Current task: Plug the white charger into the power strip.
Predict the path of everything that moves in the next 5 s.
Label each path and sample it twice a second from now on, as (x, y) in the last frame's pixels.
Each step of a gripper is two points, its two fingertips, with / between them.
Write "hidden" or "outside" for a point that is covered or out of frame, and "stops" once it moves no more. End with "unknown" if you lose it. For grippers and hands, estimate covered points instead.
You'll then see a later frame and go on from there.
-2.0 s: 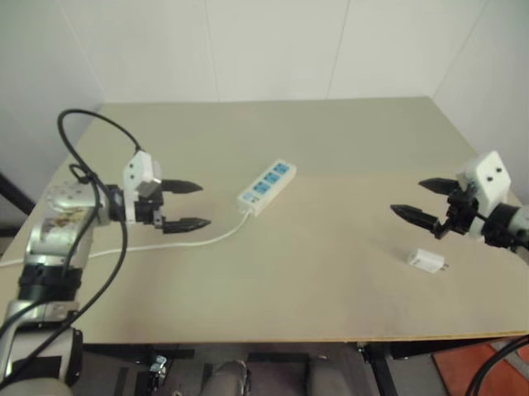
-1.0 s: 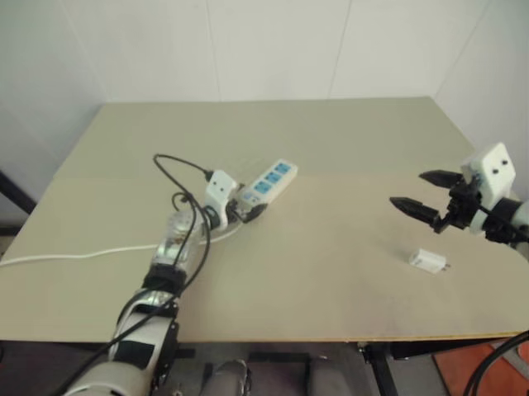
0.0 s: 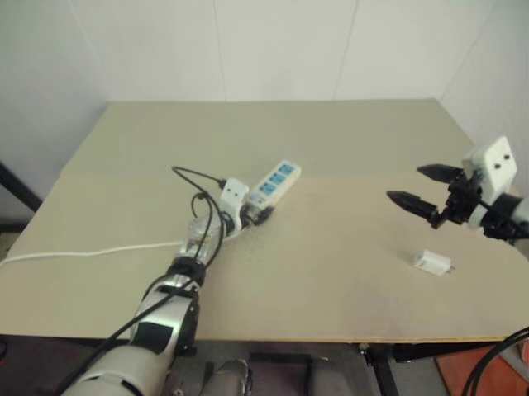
white power strip with blue sockets: (273, 188) (296, 219) (298, 253) (301, 257) stops
white charger: (430, 262) (430, 262) (430, 262) (430, 262) (430, 262) (413, 249) (369, 219) (319, 197) (291, 216) (284, 226) (283, 232)
left gripper: (253, 195)/(274, 207) (266, 215)/(282, 238) (265, 238)/(272, 269) (269, 241)/(275, 272) stops
right gripper: (416, 169)/(386, 193) (417, 168)/(387, 193) (414, 185)/(389, 212) (417, 232)/(400, 257) (419, 240)/(407, 267) (404, 235)/(393, 258) (361, 206)/(352, 223) (309, 184)/(303, 195) (282, 202)/(276, 213) (274, 213)/(270, 224) (273, 219)/(269, 230)

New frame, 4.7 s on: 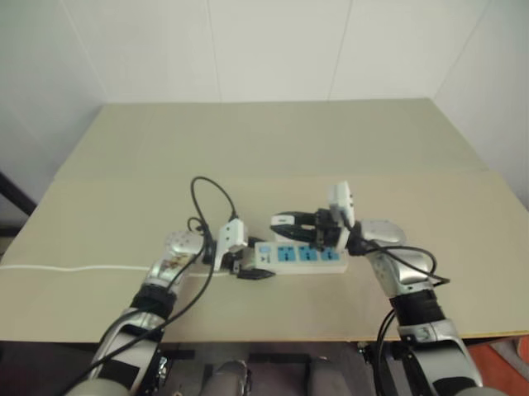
white charger: (283, 229) (282, 234) (283, 238) (285, 240) (288, 243) (285, 244) (280, 244) stops
right gripper: (274, 215)/(269, 227) (273, 221)/(269, 233) (274, 226)/(270, 237) (277, 228)/(273, 240) (280, 230)/(275, 243) (278, 231)/(273, 245) (274, 232)/(269, 247) stops

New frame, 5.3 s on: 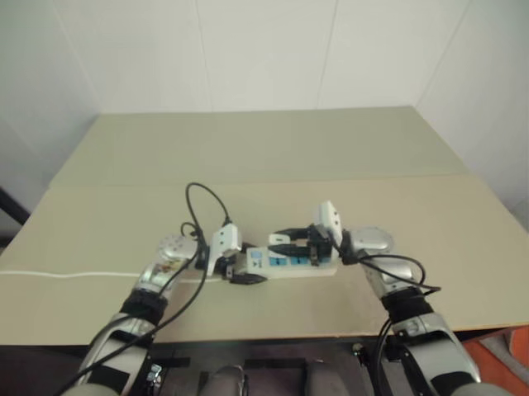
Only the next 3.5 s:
left gripper: (261, 249)/(268, 280) (261, 250)/(268, 281) (261, 251)/(268, 282) (260, 252)/(267, 283) (260, 252)/(266, 283) (253, 238)/(258, 271) (236, 227)/(239, 264) (206, 216)/(208, 254)
right gripper: (273, 233)/(268, 247) (274, 235)/(269, 250) (276, 238)/(270, 254) (276, 238)/(271, 257) (277, 238)/(273, 262) (297, 234)/(295, 263) (340, 218)/(336, 253) (386, 213)/(377, 247)

